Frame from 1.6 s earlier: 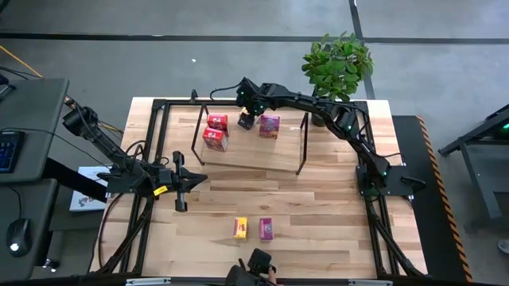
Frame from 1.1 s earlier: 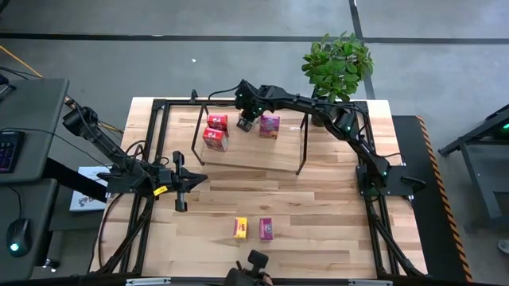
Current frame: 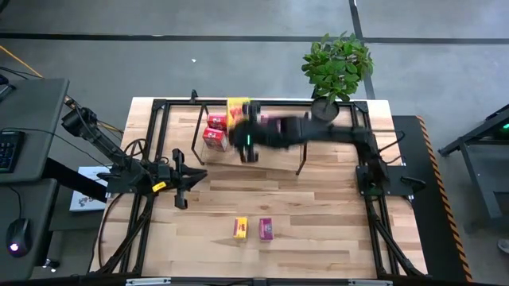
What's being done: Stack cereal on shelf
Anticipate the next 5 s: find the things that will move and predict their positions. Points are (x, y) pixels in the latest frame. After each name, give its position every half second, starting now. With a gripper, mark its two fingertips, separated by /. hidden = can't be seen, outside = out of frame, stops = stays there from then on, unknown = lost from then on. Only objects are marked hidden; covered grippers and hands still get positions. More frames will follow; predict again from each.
yellow Corn Pops cereal box: (238, 114) (245, 127) (252, 141) (252, 146) (247, 151) (241, 154) (241, 151) (243, 148) (240, 142) (245, 141) (245, 144)
robot's left gripper: (207, 171)/(207, 173) (214, 144)/(216, 158) (239, 135)/(241, 150) (242, 137)/(245, 151) (244, 142)/(245, 156) (243, 142)/(245, 150) (240, 137)/(241, 144) (251, 151)/(252, 158) (238, 136)/(243, 141) (243, 135)/(249, 140) (243, 136)/(252, 143)
robot's right gripper: (236, 130)/(236, 130) (259, 150)/(259, 150) (251, 158)/(251, 158) (247, 162)/(247, 162) (240, 168)/(240, 168) (238, 171)/(238, 170) (250, 176)/(249, 167) (279, 168)/(284, 157) (280, 162)/(286, 151) stops

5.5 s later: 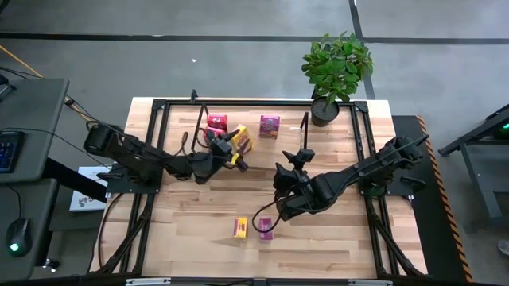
robot's left gripper: (240, 131)/(249, 140) (227, 163)/(227, 164) (224, 168)/(224, 168) (224, 174)/(224, 174) stops
robot's right gripper: (276, 162)/(283, 152) (278, 165)/(278, 163) (252, 164)/(252, 164) (241, 146)/(241, 146) (243, 144)/(243, 144) (244, 148)/(244, 148) (245, 154)/(245, 154) (246, 156)/(246, 156) (248, 159)/(248, 159) (245, 149)/(245, 149) (245, 143)/(245, 143)

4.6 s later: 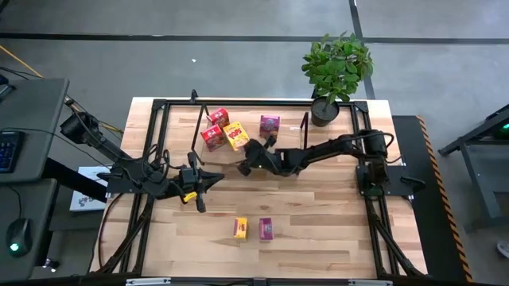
yellow Corn Pops cereal box: (236, 136) (237, 138) (236, 156) (227, 184) (225, 191) (225, 190) (225, 190) (225, 191) (231, 184) (238, 161) (241, 143)
robot's left gripper: (225, 176)/(225, 176) (225, 176)/(225, 176) (225, 176)/(225, 176) (225, 176)/(225, 176) (227, 180)/(228, 183) (223, 196)/(220, 210) (226, 191)/(222, 202) (223, 197)/(223, 197) (228, 197)/(228, 197) (236, 166)/(236, 166) (244, 149)/(244, 149)
robot's right gripper: (244, 146)/(244, 146) (245, 144)/(245, 144) (248, 158)/(248, 158) (247, 159)/(247, 159) (265, 156)/(265, 156) (284, 162)/(289, 155) (282, 162)/(287, 156) (274, 163)/(279, 156) (266, 162)/(271, 154) (268, 151)/(273, 144) (270, 147)/(276, 139)

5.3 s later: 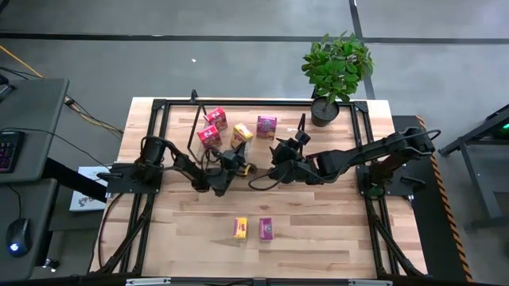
robot's left gripper: (244, 143)/(244, 143) (247, 142)/(248, 143) (245, 143)/(252, 146) (245, 147)/(253, 151) (239, 158)/(243, 163) (222, 163)/(222, 163) (232, 163)/(232, 163) (232, 164)/(232, 164) (232, 164)/(232, 164) (218, 154)/(218, 154) (211, 143)/(211, 143)
robot's right gripper: (270, 147)/(276, 139) (270, 147)/(275, 139) (269, 148)/(275, 141) (268, 149)/(274, 142) (263, 152)/(266, 145) (266, 141)/(266, 141) (264, 139)/(264, 139) (259, 136)/(259, 136) (258, 136)/(258, 136) (262, 141)/(262, 141) (261, 144)/(261, 144)

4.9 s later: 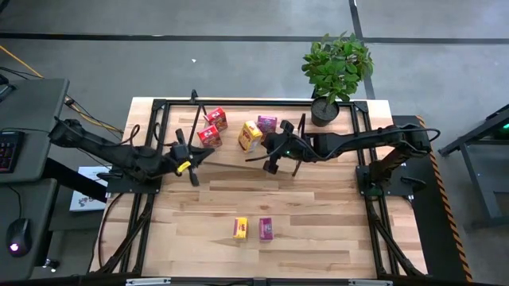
robot's left gripper: (215, 149)/(215, 149) (205, 151)/(205, 151) (205, 145)/(205, 145) (206, 159)/(206, 159) (212, 175)/(212, 175) stops
robot's right gripper: (261, 144)/(261, 144) (261, 143)/(261, 143) (261, 143)/(261, 143) (260, 159)/(260, 159) (259, 205)/(258, 197) (264, 232)/(270, 215) (257, 229)/(274, 220) (255, 231)/(273, 224) (256, 231)/(271, 224) (266, 221)/(270, 217) (266, 164)/(267, 158)

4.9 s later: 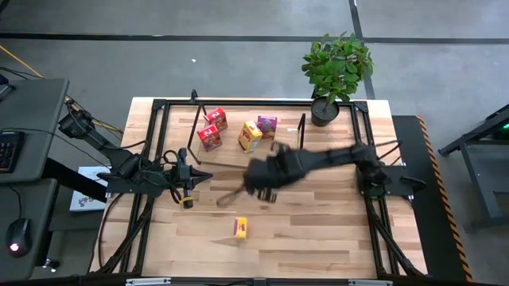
robot's left gripper: (213, 175)/(213, 175) (213, 173)/(213, 173) (213, 173)/(213, 173) (213, 173)/(213, 173) (213, 173)/(213, 173) (213, 173)/(213, 173) (215, 168)/(215, 168) (223, 155)/(224, 162) (228, 173)/(224, 185) (250, 201)/(241, 217) (250, 221)/(237, 226)
robot's right gripper: (266, 175)/(267, 169) (267, 151)/(267, 146) (269, 144)/(270, 139) (267, 148)/(268, 142) (268, 148)/(269, 137) (272, 146)/(272, 135) (273, 146)/(274, 135) (281, 159)/(281, 147) (292, 184)/(293, 170) stops

